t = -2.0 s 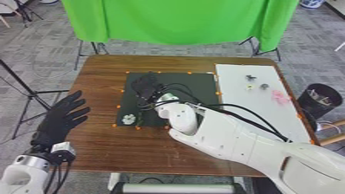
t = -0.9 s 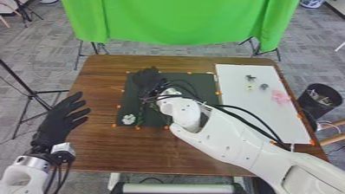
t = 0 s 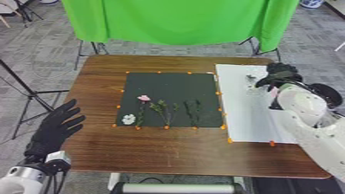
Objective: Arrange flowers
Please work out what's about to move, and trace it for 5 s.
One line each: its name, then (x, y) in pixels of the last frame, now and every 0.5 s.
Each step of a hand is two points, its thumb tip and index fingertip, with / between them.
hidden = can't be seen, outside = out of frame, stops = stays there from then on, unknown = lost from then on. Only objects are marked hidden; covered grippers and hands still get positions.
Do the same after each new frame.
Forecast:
large pink flower: (280, 97) (280, 97) (282, 102) (270, 99) (225, 84) (179, 81) (157, 91) (157, 97) (157, 102) stops
left hand: (44, 121)/(75, 100) (44, 122)/(74, 101) (44, 122)/(74, 102) (44, 122)/(75, 102) (45, 122)/(76, 102) (47, 121)/(78, 101) (50, 120)/(81, 100) (52, 119)/(83, 99) (52, 120)/(83, 100) (51, 121)/(82, 101) (49, 121)/(80, 101)
right hand: (256, 85)/(268, 70) (271, 107)/(285, 92) (275, 107)/(281, 99) (264, 101)/(268, 94) (223, 87)/(224, 79) (178, 85)/(178, 77) (156, 94)/(155, 86) (156, 100)/(154, 91) (155, 100)/(155, 90) (167, 94)/(168, 83) (198, 93)/(200, 83)

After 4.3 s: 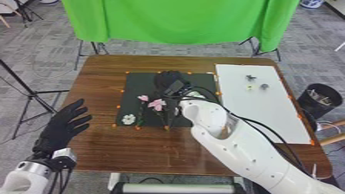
white flower with yellow centre: (250, 87) (250, 87) (250, 87) (250, 87) (224, 88) (198, 89) (172, 91) (172, 93) (171, 96) (170, 98) (170, 102)
right hand: (155, 95)/(156, 82) (186, 94)/(187, 83) (216, 92)/(219, 83) (246, 91)/(251, 83) (222, 92)/(224, 84) (197, 93)/(197, 85) (172, 94)/(171, 86) (172, 97)/(171, 89) (172, 100)/(171, 91) stops

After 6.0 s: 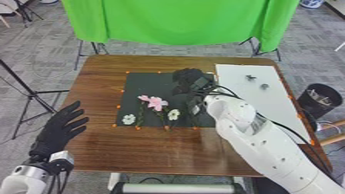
round blue-grey flower: (264, 86) (264, 86) (264, 86) (259, 84) (236, 82) (197, 87) (194, 90) (193, 92) (193, 96) (193, 99) (194, 100)
right hand: (171, 93)/(174, 78) (205, 93)/(210, 80) (239, 92)/(245, 82) (255, 89)/(261, 81) (233, 85)/(237, 78) (197, 91)/(198, 83) (194, 94)/(195, 85) (200, 94)/(204, 84) (219, 90)/(226, 78) (237, 87)/(248, 72) (244, 87)/(250, 76)

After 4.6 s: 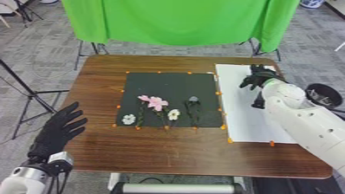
dark blue pointed flower: (251, 78) (248, 80) (239, 86) (227, 95) (215, 103) (208, 108) (205, 111) stops
left hand: (46, 123)/(78, 103) (46, 123)/(78, 103) (46, 124)/(78, 103) (46, 124)/(78, 103) (46, 124)/(78, 103) (46, 124)/(78, 104) (46, 124)/(78, 104) (47, 123)/(79, 102) (54, 120)/(85, 97) (60, 118)/(91, 92) (66, 115)/(96, 87)
right hand: (240, 86)/(252, 71) (245, 88)/(249, 77) (240, 93)/(241, 84) (228, 100)/(229, 91) (216, 108)/(217, 99) (208, 113)/(211, 104) (207, 114)/(210, 103) (220, 102)/(217, 83) (245, 102)/(229, 80) (269, 102)/(241, 77) (288, 102)/(250, 75)

